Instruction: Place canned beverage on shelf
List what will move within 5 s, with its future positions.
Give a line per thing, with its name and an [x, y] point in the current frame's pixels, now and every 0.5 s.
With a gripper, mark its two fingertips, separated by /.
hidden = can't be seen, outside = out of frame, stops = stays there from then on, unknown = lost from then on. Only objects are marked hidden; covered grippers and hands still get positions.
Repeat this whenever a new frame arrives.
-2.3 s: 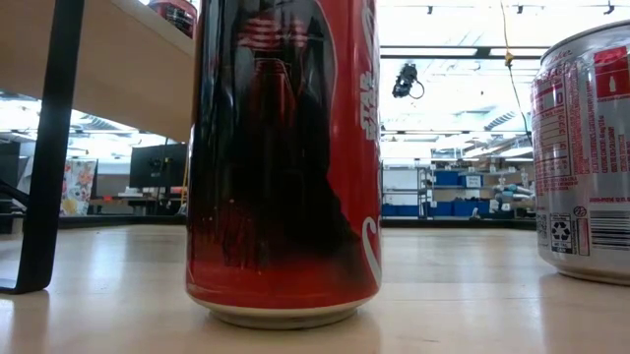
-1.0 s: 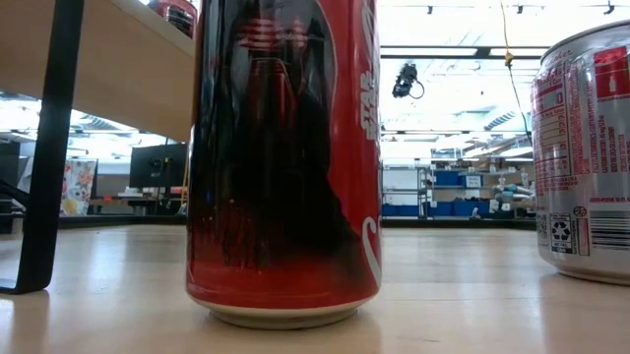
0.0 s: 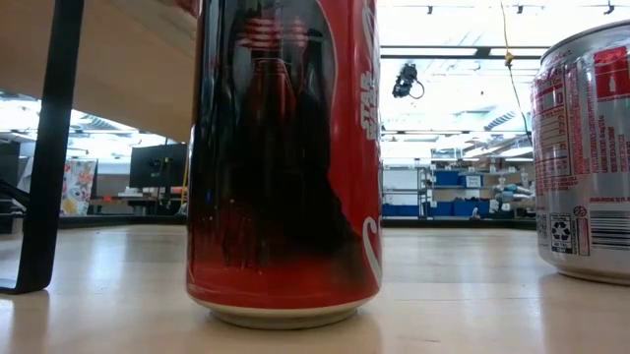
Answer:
plain red Coca-Cola can: [189, 2] [173, 3] [163, 3] [163, 3] [155, 3] [144, 3] [142, 3] stops

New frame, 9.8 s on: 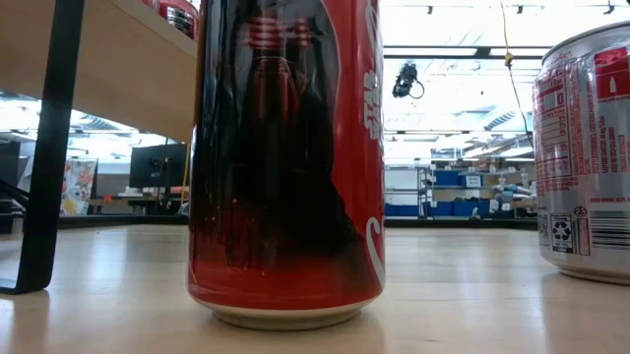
red Star Wars Coca-Cola can: [285, 144] [285, 144] [285, 144] [289, 145] [308, 151] [312, 158] [315, 156] [311, 115] [306, 74] [300, 36] [290, 2]
black robot gripper: outside outside outside outside [301, 55]/[316, 89] [286, 81]/[319, 101] [274, 95]/[320, 104] [271, 63]/[316, 71] [268, 31]/[312, 39] [266, 12]/[310, 20] outside

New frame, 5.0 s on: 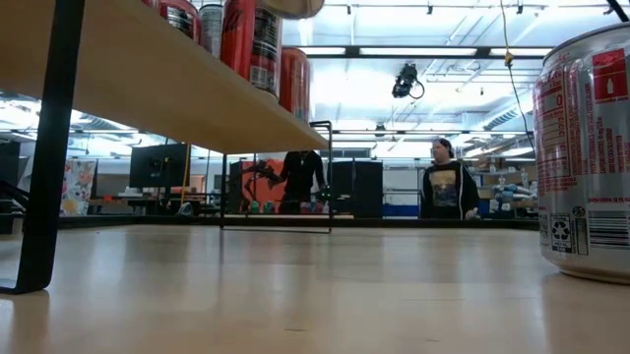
red Star Wars Coca-Cola can: [290, 2] [366, 45] [371, 144] [362, 170] [357, 173] [357, 173] [357, 173] [345, 173] [340, 173] [297, 81] [263, 12]
black robot gripper: outside [338, 6]/[362, 16] [345, 121]/[359, 126] [343, 102]/[331, 85] [386, 71]/[372, 46] [419, 90]/[406, 65] [405, 149]/[397, 135] [345, 119]/[350, 136] [309, 153]/[330, 157] [264, 64]/[290, 70] [235, 1]/[266, 6]

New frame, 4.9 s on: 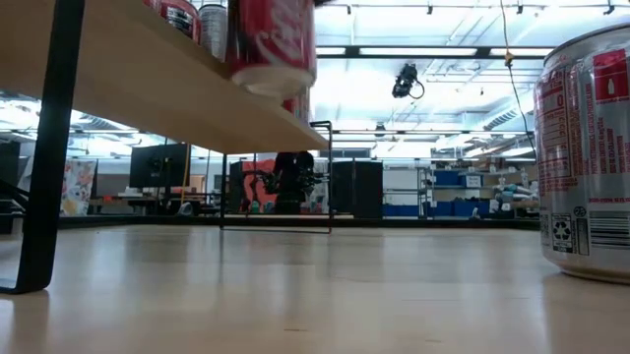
red Star Wars Coca-Cola can: [272, 15] [228, 3] [184, 5] stops
black robot gripper: [235, 1]/[266, 6] outside [205, 2]/[239, 28] outside outside outside outside outside outside outside [187, 14]/[228, 22]

